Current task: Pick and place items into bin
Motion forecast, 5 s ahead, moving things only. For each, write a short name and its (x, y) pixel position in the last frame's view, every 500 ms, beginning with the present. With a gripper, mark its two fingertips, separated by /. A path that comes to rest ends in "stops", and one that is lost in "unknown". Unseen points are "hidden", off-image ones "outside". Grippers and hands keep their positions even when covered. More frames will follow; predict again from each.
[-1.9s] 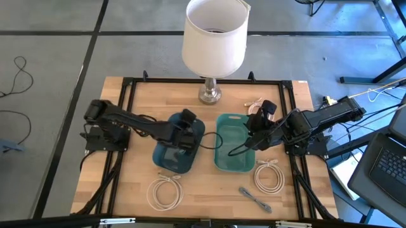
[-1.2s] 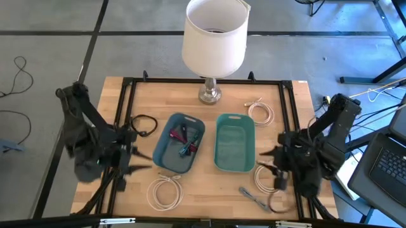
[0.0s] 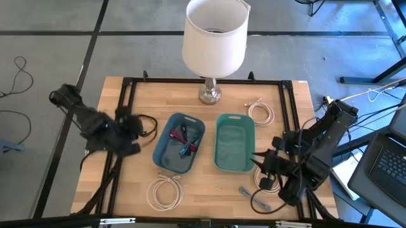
robot's left gripper: (142, 128)/(142, 131) (141, 128)/(141, 130) (145, 131)/(146, 136) (147, 126)/(152, 131) (159, 135)/(163, 139) (156, 129)/(160, 134) (150, 128)/(154, 133) (152, 126)/(157, 130) (145, 121)/(151, 124) (145, 113)/(151, 116) (142, 117)/(147, 120)

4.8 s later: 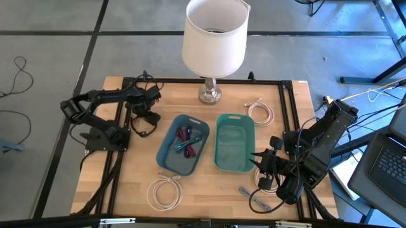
coiled black cable: (144, 125) (143, 125) (143, 125) (143, 125) (143, 125) (143, 125) (144, 125) (145, 125) (147, 124) (147, 122) (144, 114)
robot's left gripper: (143, 117)/(148, 120) (143, 115)/(148, 118) (143, 112)/(148, 116) (141, 116)/(146, 119) (142, 117)/(143, 118) (145, 121)/(145, 121) (145, 114)/(146, 118) (148, 113)/(148, 120) (145, 116)/(145, 121) (147, 115)/(147, 115) (136, 107)/(136, 107)

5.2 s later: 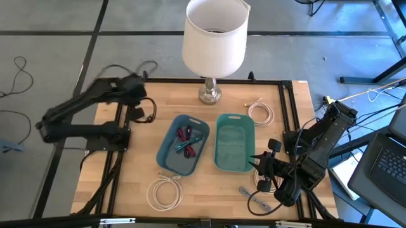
coiled black cable: (143, 111) (147, 131) (159, 157) (183, 165) (197, 164) (199, 163) (199, 158) (225, 151) (227, 148) stops
robot's left gripper: (139, 101)/(139, 101) (150, 115)/(150, 115) (170, 148)/(170, 148) (197, 152)/(197, 152) (210, 152)/(210, 152) (210, 152)/(210, 152) (210, 152)/(209, 154) (210, 125)/(210, 134) (199, 119)/(200, 128) (195, 121)/(196, 130) (192, 120)/(194, 129)
robot's right gripper: (249, 162)/(250, 157) (248, 161)/(250, 156) (247, 161)/(248, 156) (228, 157)/(230, 151) (217, 157)/(217, 151) (206, 156)/(206, 150) (211, 146)/(211, 145) (238, 143)/(238, 143) (247, 133)/(247, 133) (241, 140)/(241, 139) (241, 141)/(241, 140)

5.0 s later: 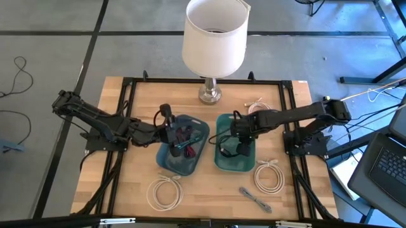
robot's left gripper: (192, 120)/(194, 129) (192, 120)/(193, 129) (192, 120)/(193, 129) (189, 123)/(190, 131) (186, 128)/(188, 136) (191, 128)/(192, 135) (190, 130)/(191, 137) (187, 134)/(188, 141) (186, 137)/(187, 144) (184, 140)/(184, 146) (183, 140)/(184, 146)
robot's right gripper: (241, 141)/(241, 140) (240, 141)/(241, 139) (234, 141)/(236, 136) (259, 129)/(261, 123) (272, 115)/(277, 111) (267, 95)/(271, 92) (271, 86)/(275, 84) (267, 95)/(272, 93) (262, 99)/(267, 97) (262, 106)/(267, 104) (259, 108)/(264, 105)

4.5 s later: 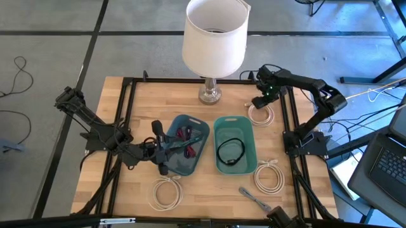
small coiled white cable: (260, 113) (262, 106) (264, 98) (266, 91) (269, 99) (257, 120) (237, 134) (234, 141) (233, 148) stops
robot's right gripper: (262, 106)/(267, 104) (259, 108)/(264, 105) (266, 102)/(267, 102) (274, 86)/(274, 86) (277, 94)/(278, 93) (256, 115)/(256, 115) (237, 125)/(237, 125) (237, 134)/(237, 133) (236, 141)/(236, 140) (235, 141)/(236, 138) (231, 136)/(233, 130)

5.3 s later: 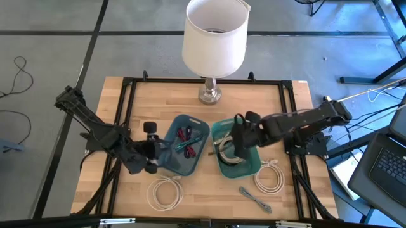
large coiled white cable: (165, 193) (165, 193) (165, 193) (165, 193) (165, 193) (165, 193) (165, 193) (167, 195) (162, 196) (152, 196) (154, 189)
blue plastic bin: (183, 145) (183, 145) (186, 145) (190, 144) stops
robot's left gripper: (170, 142)/(170, 147) (149, 142)/(150, 146) (161, 153)/(161, 157) (170, 156)/(170, 160) (153, 147)/(154, 151) (155, 175)/(155, 179) (153, 180)/(155, 186) (156, 186)/(157, 193) (155, 188)/(156, 192) (145, 184)/(145, 184) (146, 172)/(146, 173)
robot's right gripper: (236, 138)/(238, 131) (240, 145)/(243, 138) (241, 145)/(244, 138) (241, 145)/(244, 138) (254, 135)/(259, 129) (264, 137)/(269, 132) (264, 139)/(269, 134) stops

